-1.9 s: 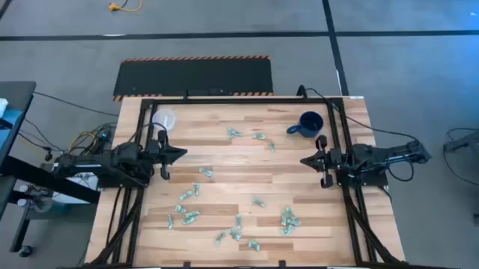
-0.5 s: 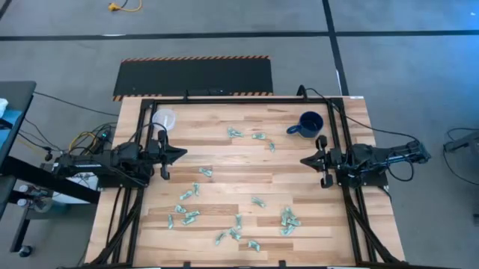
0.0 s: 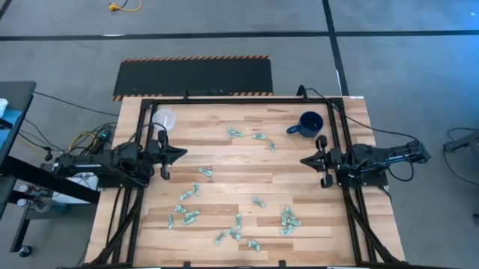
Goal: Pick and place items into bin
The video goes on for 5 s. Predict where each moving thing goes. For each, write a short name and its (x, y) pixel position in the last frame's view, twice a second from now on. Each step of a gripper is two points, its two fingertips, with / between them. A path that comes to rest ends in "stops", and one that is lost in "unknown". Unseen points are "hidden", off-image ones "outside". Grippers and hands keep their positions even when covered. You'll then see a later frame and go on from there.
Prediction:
clear plastic cup: (164, 120) (164, 120) (164, 120) (164, 120) (164, 120) (164, 120) (164, 120) (164, 120) (164, 120) (171, 127) (186, 140)
robot's left gripper: (187, 151)/(187, 151) (187, 151)/(187, 151) (187, 151)/(187, 151) (187, 150)/(187, 150) (165, 133)/(165, 133) (161, 110)/(161, 110) (174, 108)/(174, 108) (172, 115)/(172, 115) (169, 122)/(169, 122) (177, 130)/(177, 130) (197, 146)/(197, 146)
robot's right gripper: (300, 162)/(300, 162) (300, 162)/(300, 162) (300, 162)/(300, 162) (300, 162)/(300, 162) (301, 161)/(301, 161) (303, 157)/(303, 157) (303, 142)/(303, 142) (301, 147)/(301, 147) stops

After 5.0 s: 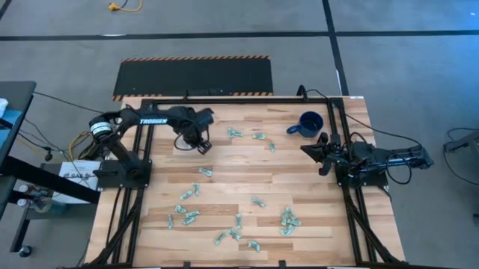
clear plastic cup: (186, 140) (203, 157) (220, 171) (228, 173) (233, 175) stops
robot's left gripper: (197, 146)/(197, 146) (214, 163)/(214, 163) (234, 177)/(234, 177) (239, 178)/(239, 178) (232, 161)/(232, 161) (213, 147)/(213, 147) (207, 168)/(207, 168) (207, 169)/(207, 169) stops
robot's right gripper: (300, 147)/(300, 147) (300, 147)/(300, 147) (300, 148)/(300, 148) (300, 148)/(300, 148) (300, 148)/(300, 148) (302, 151)/(302, 151) (301, 157)/(301, 157) (297, 183)/(297, 183) (309, 211)/(309, 211) (308, 217)/(308, 217) (297, 220)/(300, 214)

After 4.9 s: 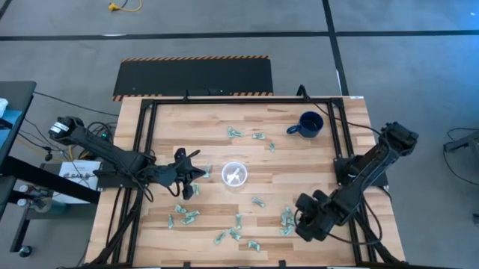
green wrapped candy: (293, 222) (293, 222) (293, 222) (289, 219) (267, 198) (241, 175) (237, 178) stops
robot's left gripper: (206, 173)/(206, 173) (206, 171)/(206, 171) (205, 170)/(205, 170) (205, 170)/(205, 170) (205, 170)/(205, 170) (204, 170)/(204, 170) (205, 172)/(205, 172) (205, 173)/(205, 174) (200, 164)/(204, 169) (202, 170)/(206, 176) (204, 170)/(208, 176)
robot's right gripper: (299, 220)/(301, 215) (295, 222)/(298, 217) (294, 224)/(296, 221) (295, 223)/(295, 223) (262, 191)/(262, 191) (240, 173)/(240, 173) (238, 172)/(239, 171) (242, 166)/(244, 159) (272, 160)/(275, 154) (287, 172)/(290, 166) (288, 175)/(291, 169)

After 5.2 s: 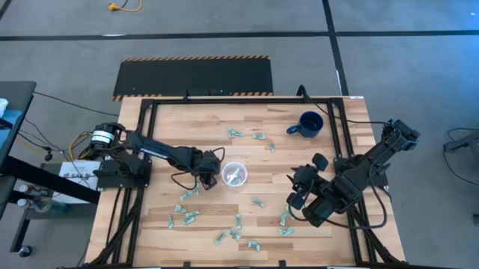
green wrapped candy: hidden hidden (223, 170) (229, 173) (232, 175) stops
robot's left gripper: (204, 168)/(208, 174) (206, 171)/(206, 171) (216, 170)/(216, 170) (231, 177)/(231, 177) (232, 176)/(232, 177) (231, 173)/(232, 178) (220, 168)/(222, 173) (217, 170)/(218, 176) stops
robot's right gripper: (288, 175)/(291, 169) (288, 175)/(291, 169) (288, 175)/(291, 169) (287, 175)/(291, 169) (287, 175)/(291, 170) (287, 176)/(291, 170) (295, 201)/(298, 196) (294, 218)/(297, 213) stops

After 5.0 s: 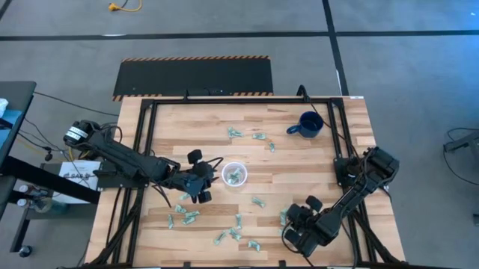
green wrapped candy: (288, 213) (288, 211) (273, 191) (240, 174) (236, 175) stops
robot's left gripper: (217, 171)/(218, 177) (214, 170)/(216, 176) (206, 173)/(207, 178) (194, 182)/(196, 187) (192, 181)/(194, 186) (190, 179)/(192, 184) (195, 182)/(197, 187) (195, 183)/(197, 187) (196, 185)/(198, 190) (200, 191)/(201, 193) (200, 191)/(201, 193)
robot's right gripper: (293, 218)/(295, 214) (293, 213)/(293, 213) (277, 190)/(277, 190) (244, 176)/(244, 176) (242, 174)/(242, 171) (260, 164)/(261, 159) (283, 174)/(286, 169) (293, 187)/(296, 182) stops

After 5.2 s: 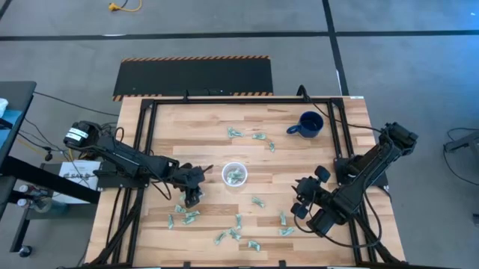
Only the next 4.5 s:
green wrapped candy: (200, 193) (200, 193) (200, 193) (201, 191) (214, 183) (228, 175) (236, 171) (236, 173) stops
robot's left gripper: (200, 190)/(201, 194) (199, 190)/(201, 196) (198, 192)/(200, 199) (199, 188)/(200, 191) (207, 185)/(207, 186) (233, 174)/(233, 174) (235, 172)/(235, 172) (235, 171)/(235, 175) (218, 171)/(219, 176) (209, 173)/(210, 179)
robot's right gripper: (293, 186)/(296, 181) (292, 186)/(295, 181) (292, 187)/(295, 182) (292, 186)/(295, 182) (290, 188)/(293, 183) (286, 185)/(289, 180) (281, 183)/(284, 178) (279, 185)/(282, 180) (288, 210)/(290, 204) (285, 221)/(288, 217)

